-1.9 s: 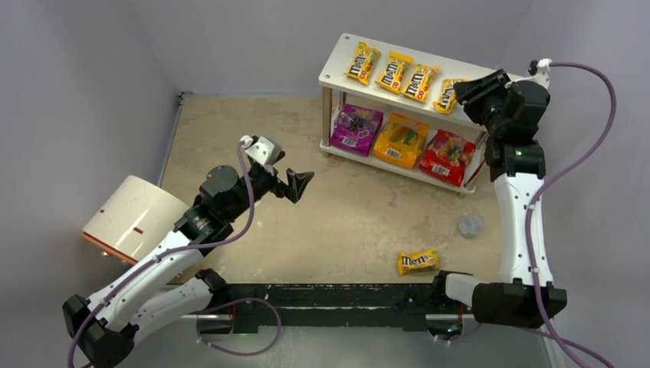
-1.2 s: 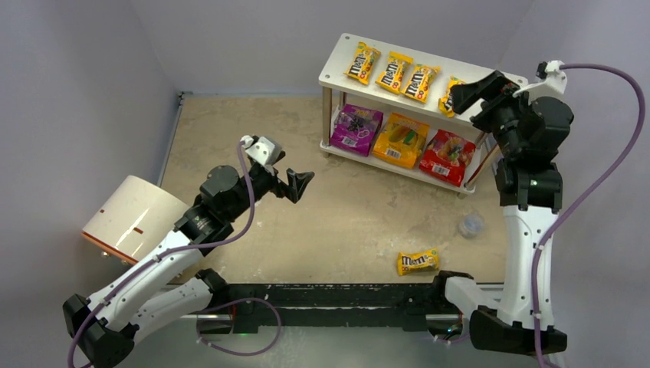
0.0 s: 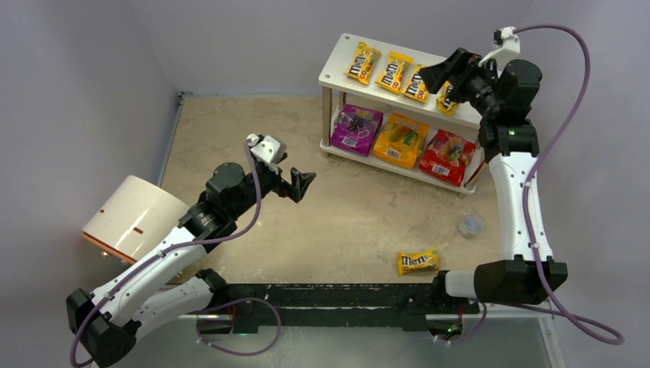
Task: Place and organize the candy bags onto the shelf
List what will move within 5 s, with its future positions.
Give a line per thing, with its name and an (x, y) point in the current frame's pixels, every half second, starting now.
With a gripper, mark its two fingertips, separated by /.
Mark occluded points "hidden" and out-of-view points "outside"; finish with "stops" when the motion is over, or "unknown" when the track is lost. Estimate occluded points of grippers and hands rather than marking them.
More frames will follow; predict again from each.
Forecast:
yellow M&M's candy bag: (417, 262) (417, 262) (417, 262) (417, 262) (417, 262) (417, 262) (417, 262) (418, 263) (402, 251) (362, 221) hidden
robot's left gripper: (288, 153)/(315, 173) (289, 154)/(315, 173) (289, 154)/(315, 173) (288, 154)/(315, 174) (289, 155)/(316, 175) (290, 155)/(316, 175) (289, 156)/(316, 175) (292, 157)/(318, 176) (292, 157)/(318, 175) (287, 165)/(315, 172) (310, 194)/(330, 196)
robot's right gripper: (422, 69)/(448, 75) (415, 77)/(438, 81) (417, 78)/(441, 83) (416, 80)/(442, 82) (432, 37)/(463, 39) (348, 194)/(373, 189) (378, 242)/(403, 242) (395, 258)/(414, 257) (406, 257)/(406, 257) (339, 218)/(339, 218) (323, 218)/(323, 217)

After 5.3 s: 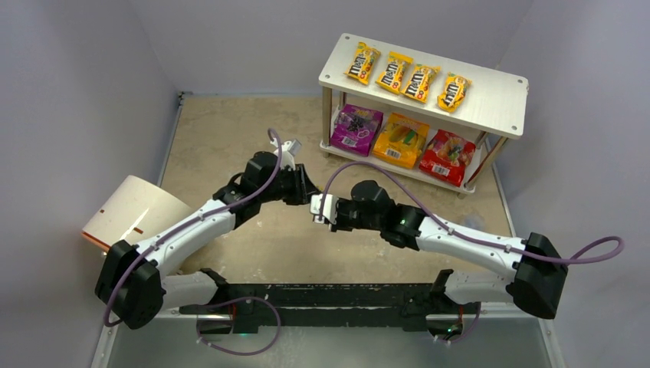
yellow M&M's candy bag: hidden (325, 206) (325, 212) (314, 178) (310, 170) (311, 179) (318, 162) (404, 88) hidden (485, 99) (485, 101)
robot's left gripper: (319, 195)/(323, 195) (331, 182)/(332, 183) (326, 206)/(326, 208) (313, 136)/(314, 136) (302, 159)/(303, 158) (304, 166)/(305, 165) (287, 171)/(302, 152) (242, 159)/(262, 138) (241, 161)/(266, 142) (236, 161)/(262, 142) (235, 161)/(260, 142)
robot's right gripper: (321, 215)/(321, 213) (329, 223)/(347, 195) (343, 240)/(354, 206) (324, 202)/(344, 172) (316, 189)/(336, 160) (309, 193)/(322, 171) (318, 180)/(321, 175) (407, 82)/(412, 78) (492, 89)/(496, 85) (484, 104)/(487, 100) (474, 113)/(492, 87)

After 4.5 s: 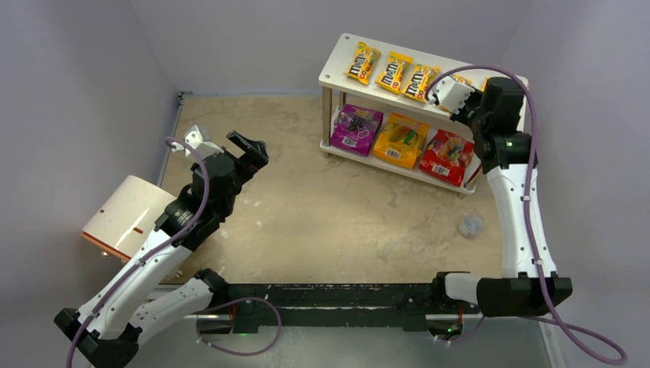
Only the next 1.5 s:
robot's left gripper: (237, 161)/(262, 142) (235, 161)/(260, 142) (237, 162)/(263, 144) (248, 180)/(276, 170)
robot's right gripper: (484, 104)/(487, 100) (475, 113)/(492, 87) (433, 124)/(463, 92) (350, 193)/(367, 171)

